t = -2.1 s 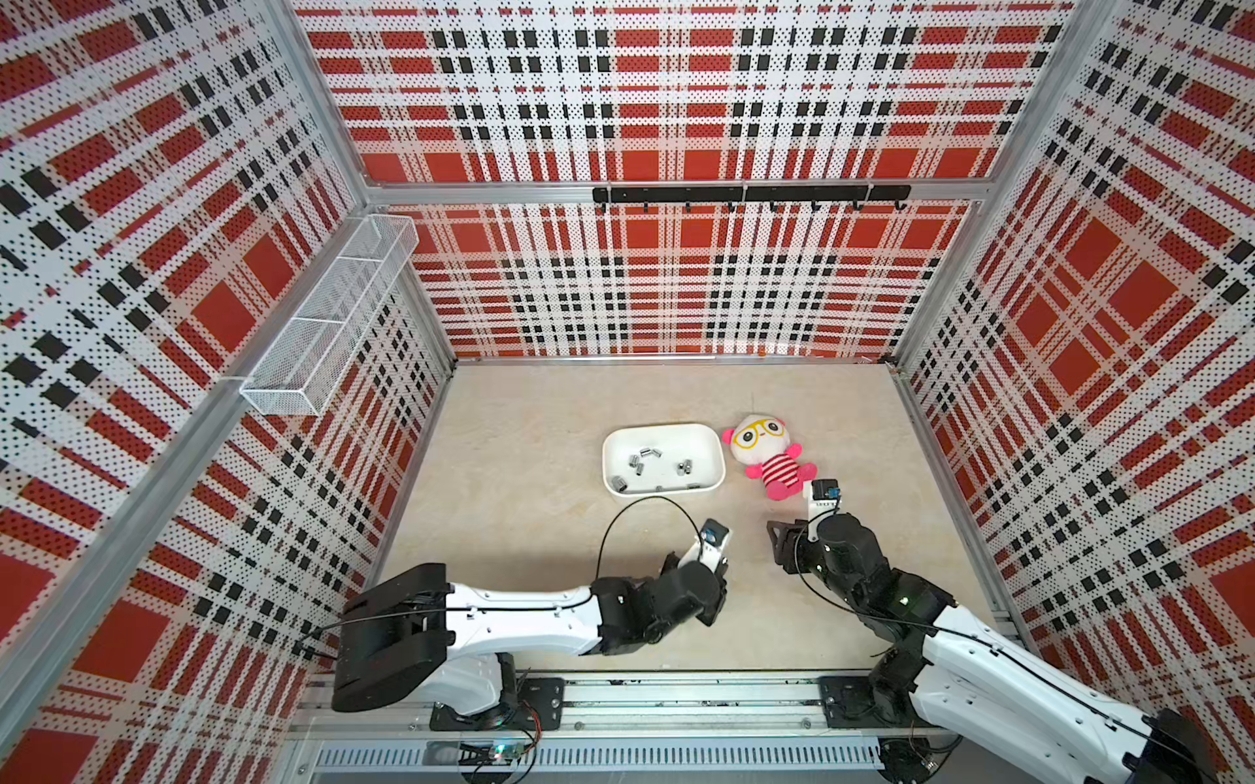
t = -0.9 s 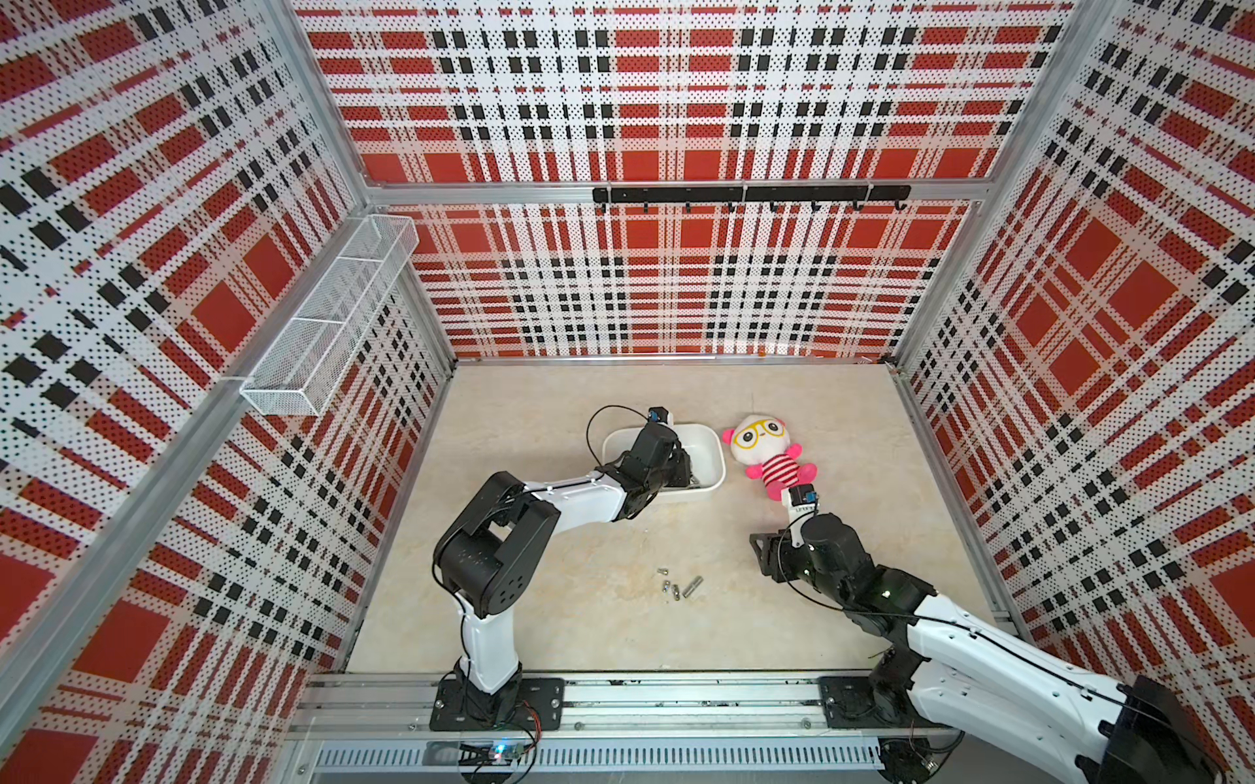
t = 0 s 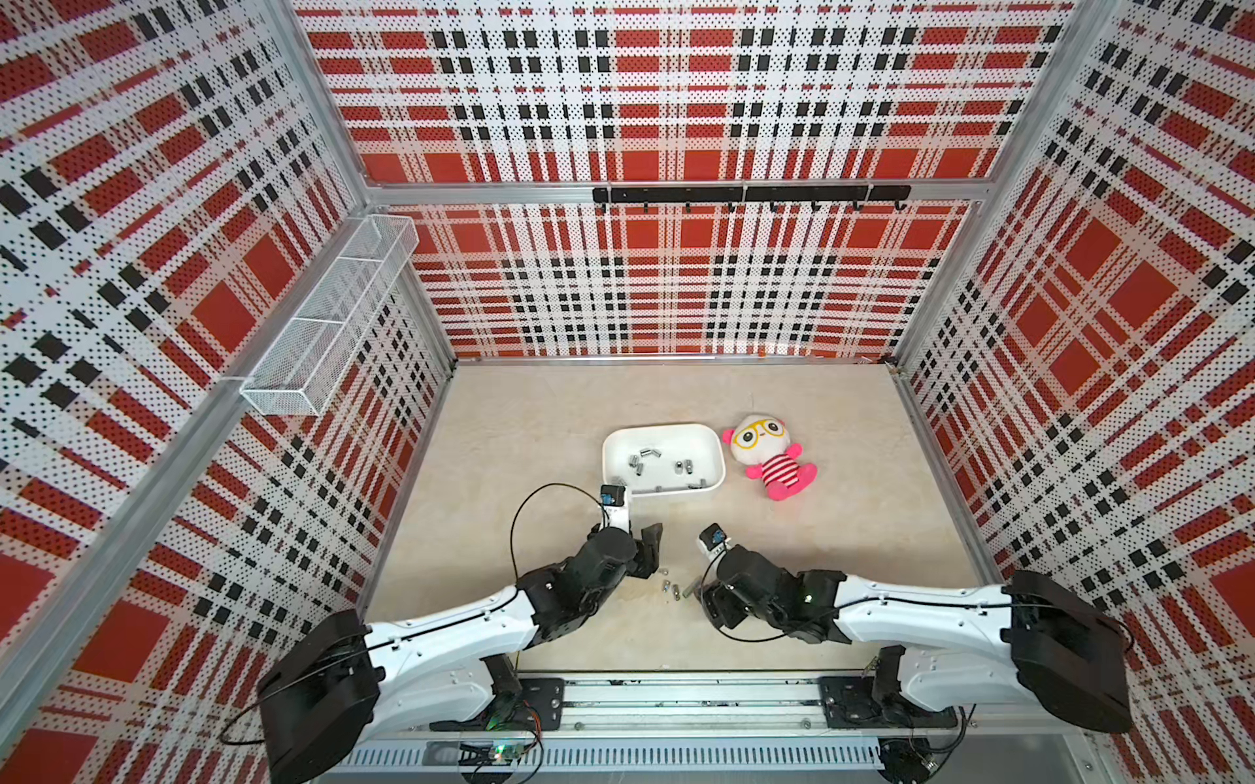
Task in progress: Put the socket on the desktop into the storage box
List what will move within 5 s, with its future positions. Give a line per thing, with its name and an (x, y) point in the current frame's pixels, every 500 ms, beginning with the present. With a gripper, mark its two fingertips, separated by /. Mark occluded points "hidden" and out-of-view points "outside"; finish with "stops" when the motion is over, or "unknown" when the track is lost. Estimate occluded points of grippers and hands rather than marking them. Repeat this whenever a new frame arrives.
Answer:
long metal socket: (692, 586) hidden hidden hidden hidden hidden hidden hidden (678, 463) stops
robot's right gripper: (696, 594)/(726, 570) (687, 605)/(715, 579) (676, 604)/(701, 581) (681, 599)/(702, 580) (687, 594)/(705, 578) (701, 572)/(721, 558) (690, 470)/(710, 465) (676, 451)/(703, 445) (701, 492)/(728, 483) (690, 574)/(712, 557) (672, 590)/(690, 571)

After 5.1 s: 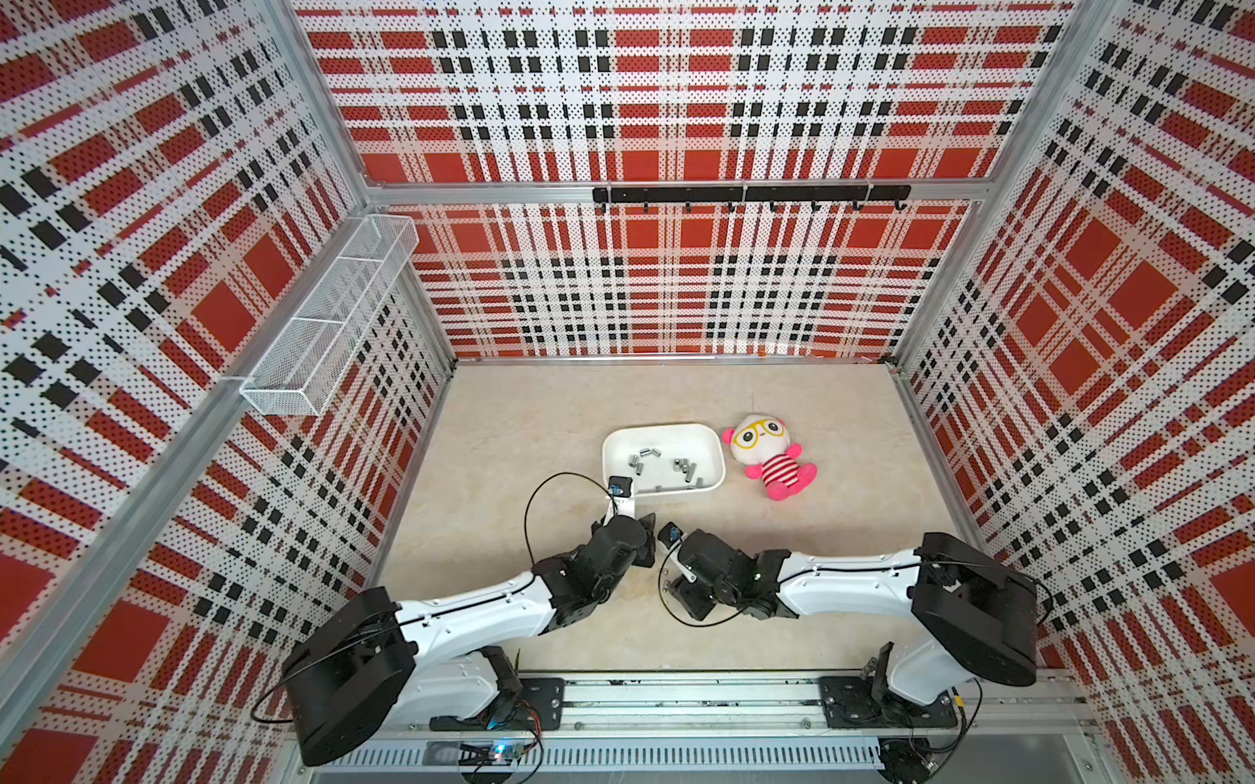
robot's left gripper: (633, 514)/(654, 517) (632, 509)/(654, 512) (624, 500)/(648, 502) (622, 501)/(644, 502) (618, 498)/(640, 498) (621, 501)/(642, 502) (626, 503)/(648, 504) (645, 516)/(666, 522) (657, 526)/(676, 534) (659, 532)/(671, 536) (660, 549)/(671, 553)
robot's right gripper: (671, 590)/(687, 573) (673, 589)/(685, 576) (679, 581)/(684, 577) (694, 562)/(699, 558) (691, 450)/(697, 449) (687, 454)/(692, 453) (681, 466)/(700, 460) (705, 442)/(730, 437) (769, 508)/(796, 504) (763, 543)/(789, 539) (763, 539)/(788, 536)

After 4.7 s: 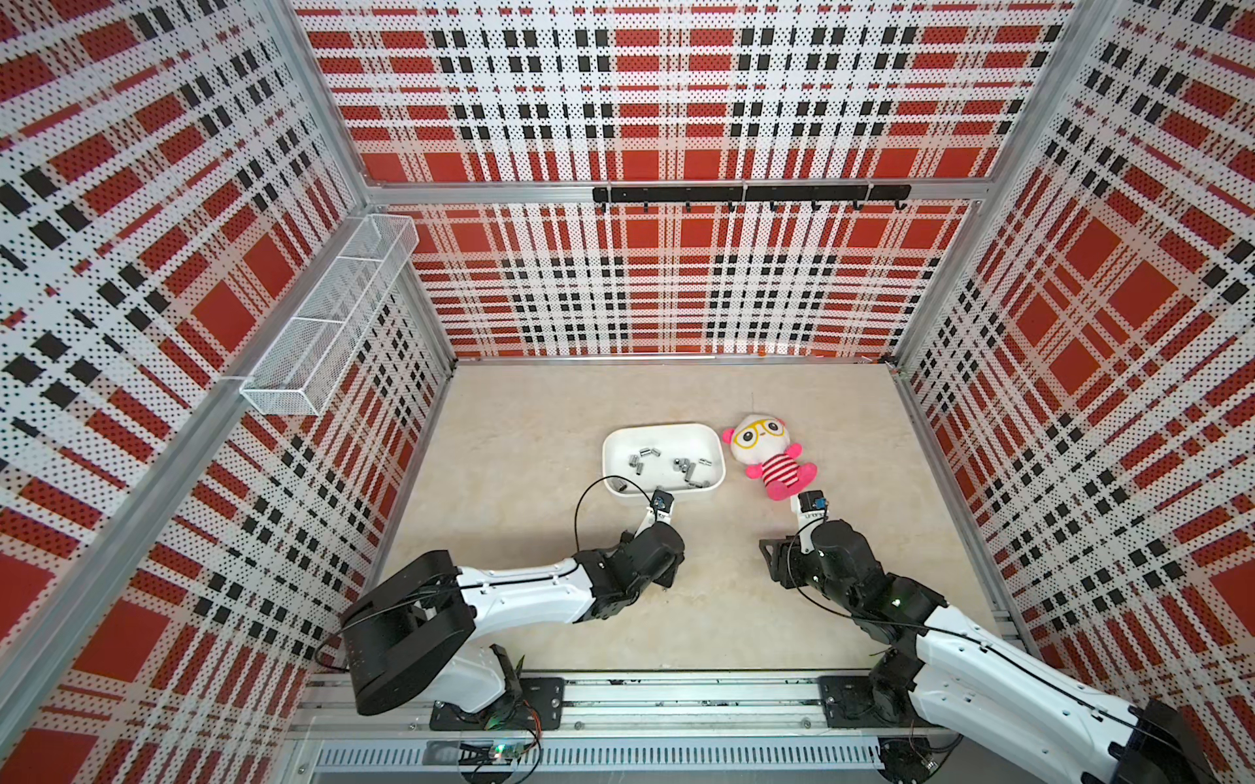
robot's left gripper: (659, 538)/(669, 542) (655, 554)/(665, 557) (654, 560)/(665, 564) (650, 567)/(664, 573) (653, 576)/(663, 581) (651, 571)/(662, 576) (637, 559)/(653, 565) (630, 557)/(647, 562) (621, 539)/(645, 543) (597, 545)/(619, 544) (599, 545)/(616, 544)

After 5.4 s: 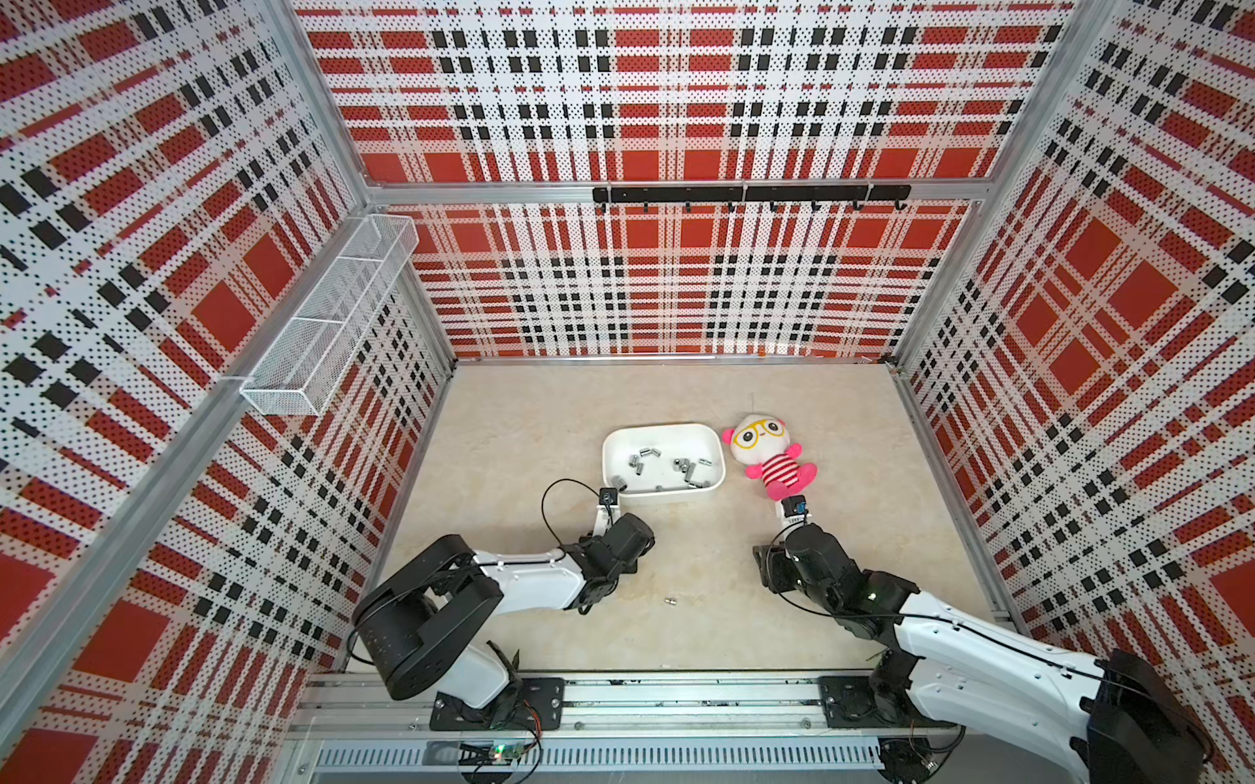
robot's left gripper: (606, 539)/(623, 539) (617, 537)/(634, 538) (630, 536)/(646, 538) (636, 531)/(645, 532) (640, 529)/(644, 530) (644, 530)/(648, 530) (666, 481)/(671, 480) (648, 465)/(669, 462) (609, 491)/(634, 484) (580, 512)/(608, 505) (585, 511)/(615, 505)
robot's right gripper: (754, 551)/(779, 546) (754, 552)/(779, 547) (753, 552)/(779, 548) (753, 551)/(778, 547) (752, 552)/(777, 547) (752, 552)/(777, 547) (752, 552)/(777, 547) (737, 560)/(762, 551) (681, 602)/(700, 581) (665, 610)/(678, 591) (667, 610)/(676, 597)

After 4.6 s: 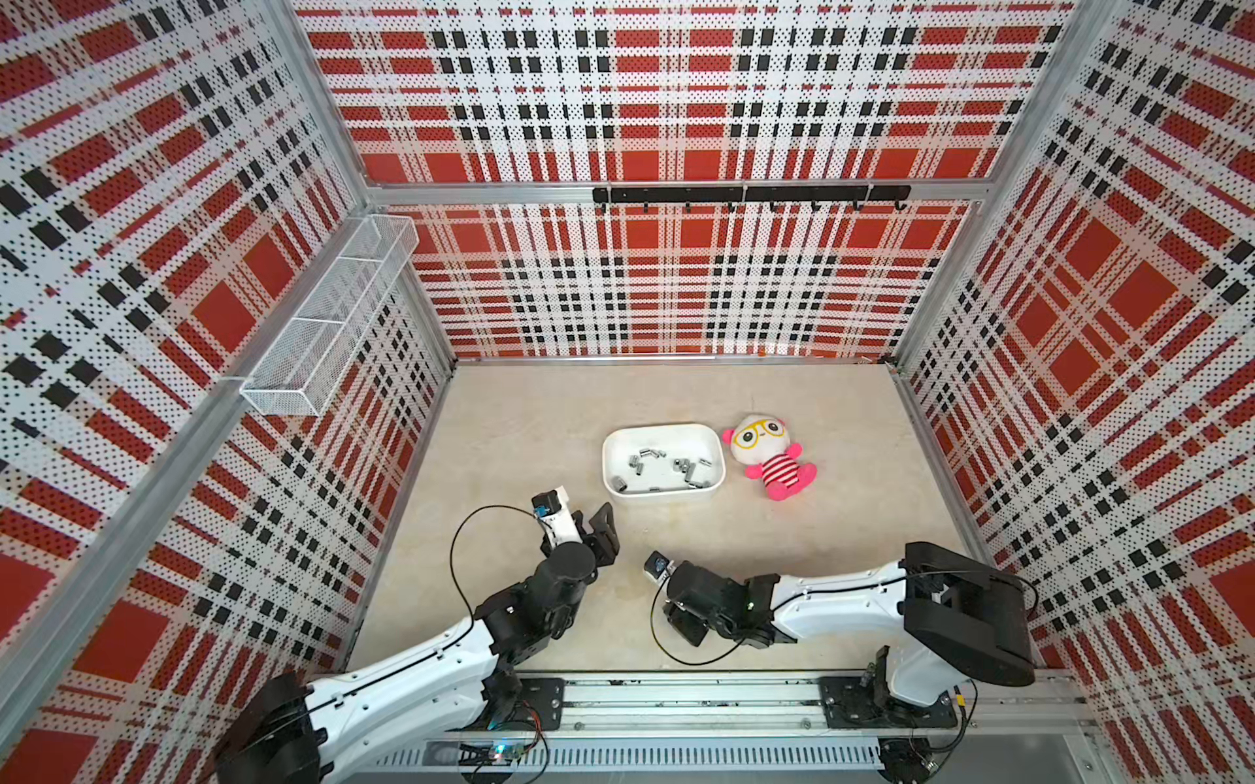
robot's left gripper: (581, 513)/(610, 506) (585, 511)/(615, 506) (585, 512)/(614, 506) (583, 513)/(613, 507) (580, 511)/(614, 504) (574, 508)/(623, 499) (565, 485)/(614, 479) (483, 469)/(536, 448) (460, 490)/(510, 471) (456, 480)/(506, 462) (472, 466)/(522, 454)
robot's right gripper: (665, 611)/(676, 595) (667, 610)/(676, 597) (671, 603)/(674, 599) (675, 525)/(679, 522) (657, 453)/(662, 452) (665, 461)/(687, 453) (737, 450)/(786, 439) (762, 450)/(818, 440) (835, 465)/(891, 472) (815, 469)/(866, 467) (816, 455)/(863, 454)

